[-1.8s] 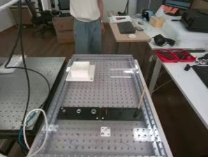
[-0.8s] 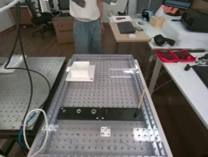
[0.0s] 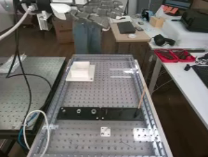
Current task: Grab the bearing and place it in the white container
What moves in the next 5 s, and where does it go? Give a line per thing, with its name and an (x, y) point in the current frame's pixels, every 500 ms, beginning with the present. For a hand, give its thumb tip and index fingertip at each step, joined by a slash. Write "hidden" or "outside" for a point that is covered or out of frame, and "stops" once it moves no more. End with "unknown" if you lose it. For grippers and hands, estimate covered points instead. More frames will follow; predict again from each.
five-fingered robot hand: (102, 16)/(118, 9) (98, 37)/(112, 32) (92, 61)/(99, 58) (93, 74)/(100, 71) (94, 86)/(101, 84) (95, 94)/(101, 92) (96, 99)/(101, 97) (96, 104)/(101, 103) (95, 107)/(100, 106) (94, 109)/(99, 108) (93, 110)/(98, 109)
human hand in black glove on the left: outside outside (90, 6)/(95, 4) (91, 10)/(96, 8) (92, 14)/(96, 13) (92, 17)/(97, 16) (93, 20)/(97, 19) (93, 22)/(97, 21) (93, 23)/(97, 23) stops

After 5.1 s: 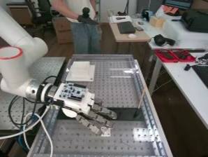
five-fingered robot hand: (93, 110)/(98, 109) (93, 110)/(98, 110) (92, 112)/(97, 111) (92, 111)/(97, 111) (92, 111)/(98, 111) (92, 112)/(96, 111) (91, 113)/(96, 112) (92, 113)/(96, 112) (93, 111)/(97, 111) (96, 104)/(100, 103) (92, 78)/(96, 77)
human hand in black glove on the left: (92, 24)/(96, 24) (92, 25)/(96, 24) (92, 26)/(96, 26) (92, 26)/(96, 26) (92, 26)/(95, 26) (91, 27)/(95, 27) (91, 27)/(95, 27) (92, 28)/(96, 27) (92, 26)/(96, 26) (93, 19)/(96, 18) (87, 11)/(91, 10)

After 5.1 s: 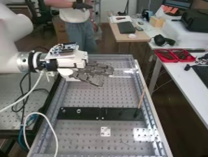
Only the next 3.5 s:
five-fingered robot hand: (91, 72)/(95, 71) (88, 67)/(92, 66) (85, 62)/(88, 61) (82, 60)/(86, 60) (79, 65)/(84, 64) (80, 59)/(89, 54) (91, 38)/(105, 33) (103, 31)/(121, 24)
human hand in black glove on the left: (86, 9)/(90, 8) (85, 11)/(89, 10) (84, 13)/(88, 12) (84, 14)/(88, 13) (82, 15)/(87, 14) (84, 4)/(89, 2) outside outside
bare human hand on the right: (94, 30)/(96, 32) (94, 29)/(95, 32) (93, 29)/(94, 31) (93, 28)/(94, 31) (93, 29)/(94, 31) (97, 29)/(99, 32) (117, 26)/(124, 27) outside

